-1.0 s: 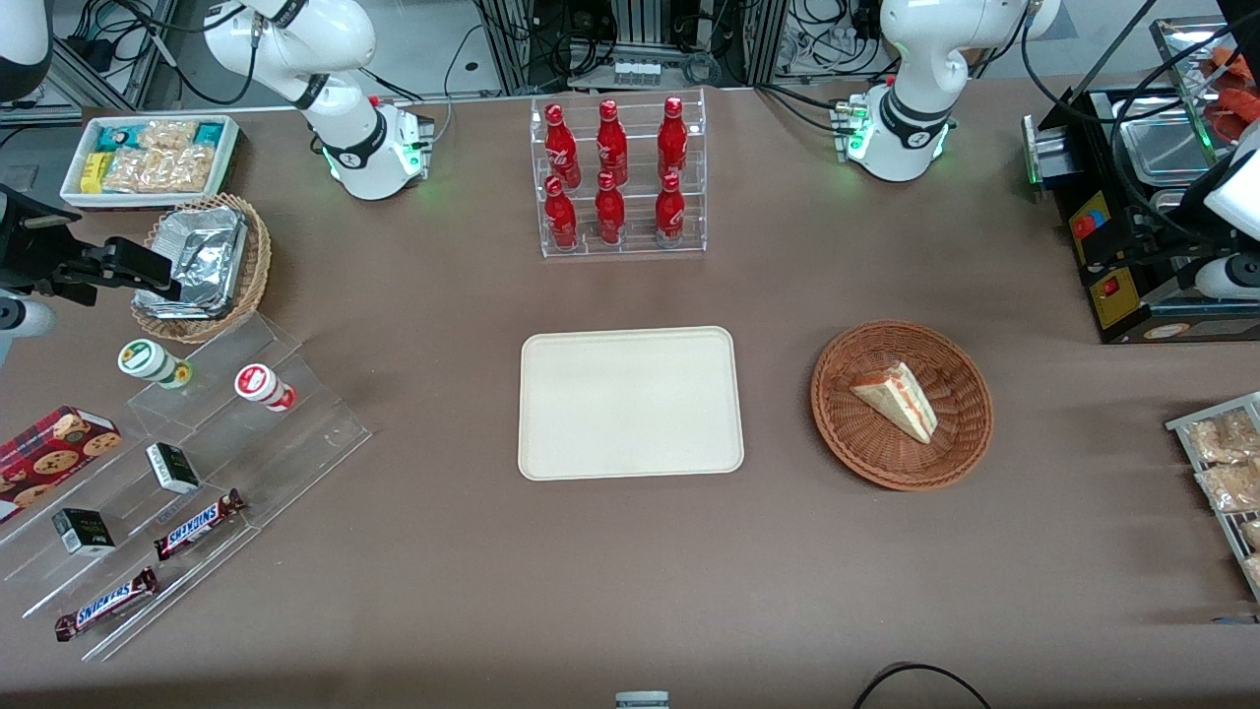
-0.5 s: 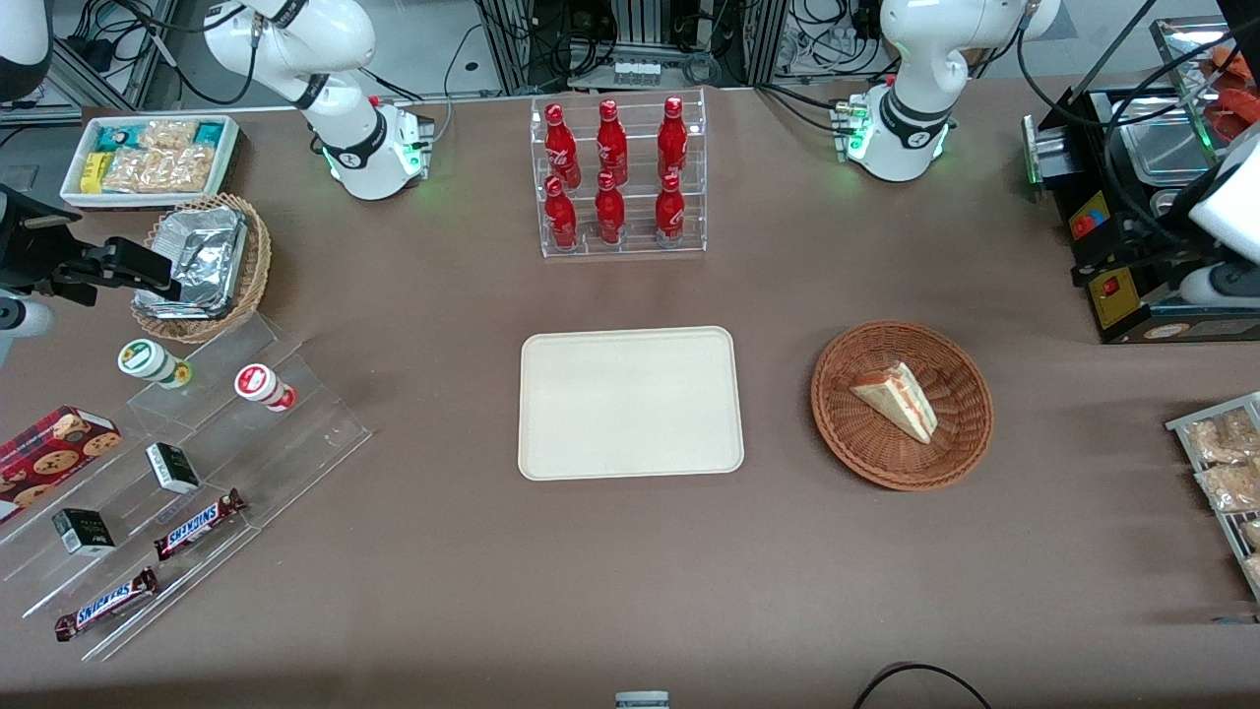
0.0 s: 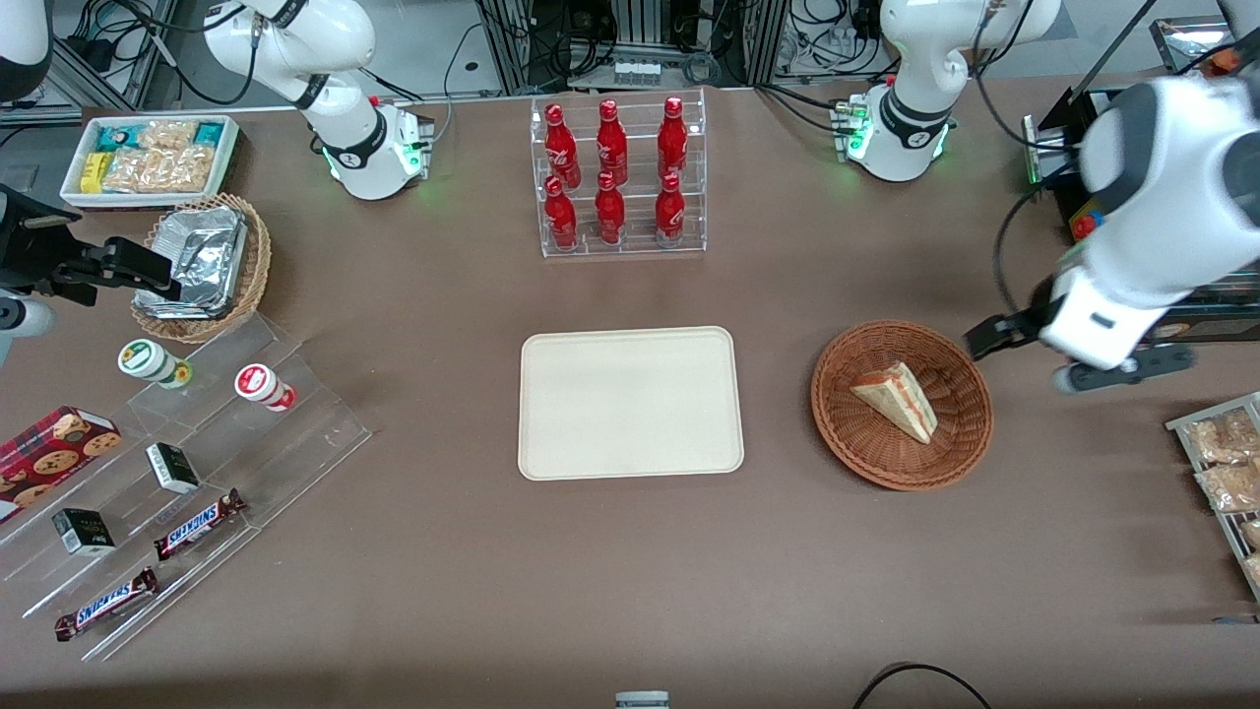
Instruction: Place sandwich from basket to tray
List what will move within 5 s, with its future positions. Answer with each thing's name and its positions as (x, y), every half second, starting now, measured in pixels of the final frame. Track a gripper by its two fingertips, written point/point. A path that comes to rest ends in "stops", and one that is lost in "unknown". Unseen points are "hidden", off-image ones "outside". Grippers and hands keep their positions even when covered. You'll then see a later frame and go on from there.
triangular sandwich: (896, 400) (896, 400) (896, 400) (896, 400) (895, 398) (893, 395) (837, 392) (714, 390) (654, 390) (643, 392) (632, 394)
gripper: (976, 354)/(1043, 339) (924, 389)/(967, 356) (900, 394)/(933, 355) (883, 403)/(915, 366) (879, 405)/(906, 373) (893, 390)/(904, 379) (828, 366)/(836, 361) (701, 357)/(711, 356) (638, 358)/(647, 358) (631, 367)/(640, 367) (627, 373)/(640, 374)

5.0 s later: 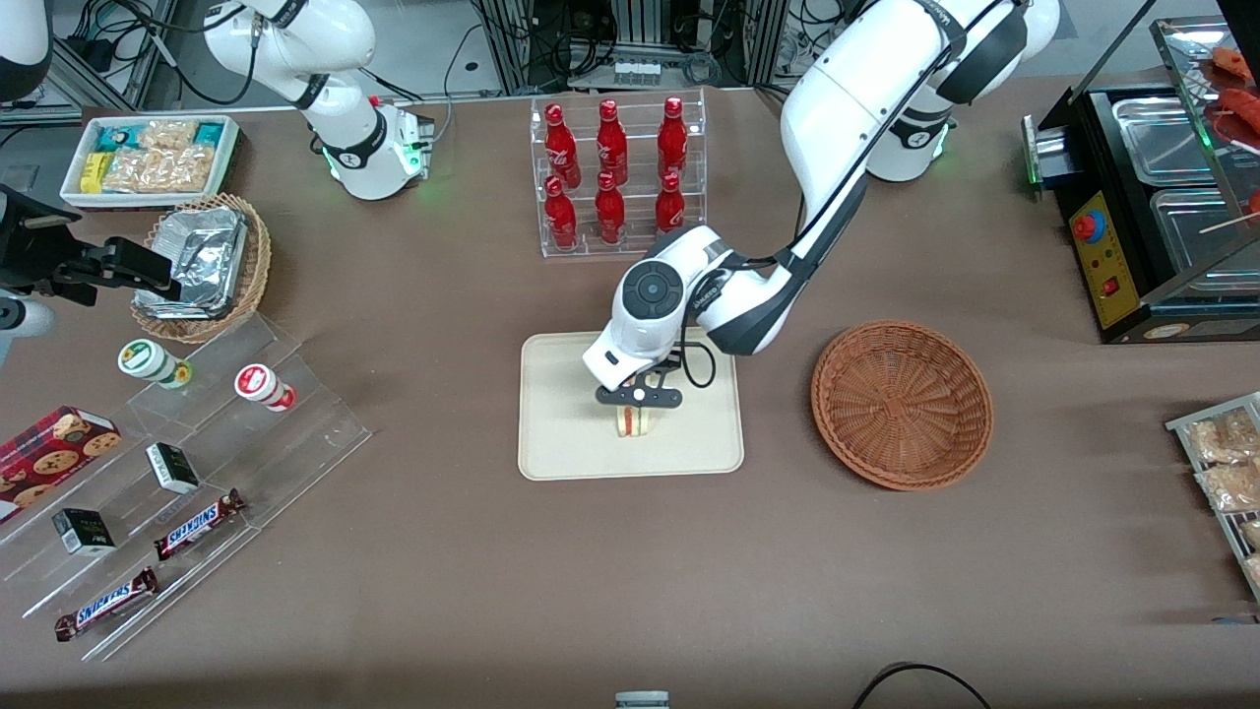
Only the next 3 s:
gripper: (626, 373)/(641, 374) (602, 370)/(655, 372) (679, 349)/(744, 337) (854, 305)/(930, 295) (953, 265)/(1036, 262) (1042, 268)/(1125, 263) (1084, 271)/(1171, 268)

